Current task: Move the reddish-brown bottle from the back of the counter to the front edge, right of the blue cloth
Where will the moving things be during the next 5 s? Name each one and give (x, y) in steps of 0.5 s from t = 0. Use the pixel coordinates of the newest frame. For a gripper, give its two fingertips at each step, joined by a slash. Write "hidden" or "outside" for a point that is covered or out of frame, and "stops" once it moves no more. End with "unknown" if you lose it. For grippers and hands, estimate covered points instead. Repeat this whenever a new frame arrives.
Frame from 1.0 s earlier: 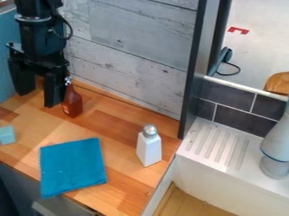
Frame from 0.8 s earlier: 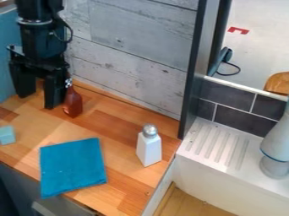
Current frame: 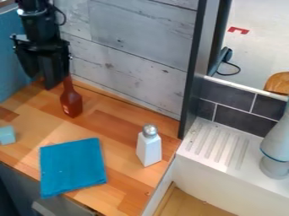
reddish-brown bottle: (70, 98) (70, 98) (70, 98) (76, 98) (80, 100) (83, 96) (80, 89) (67, 117) (69, 154) (90, 181) (97, 188)
black robot gripper: (52, 87)/(34, 75) (66, 87)/(40, 81) (82, 83)/(54, 77) (82, 82)/(63, 78) (82, 82)/(69, 79) (82, 76)/(72, 75) (74, 67)/(65, 65) (57, 95)/(50, 91) (61, 134)/(55, 126) (88, 162)/(82, 152) (102, 168)/(93, 155)

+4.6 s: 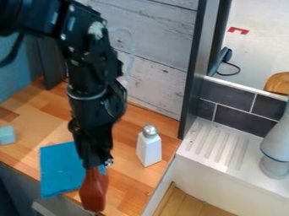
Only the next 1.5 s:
reddish-brown bottle: (94, 187) (97, 189) (100, 190) (104, 192)
black robot gripper: (94, 167)/(88, 158) (104, 168)/(94, 154) (114, 168)/(100, 150) (124, 169)/(107, 146)

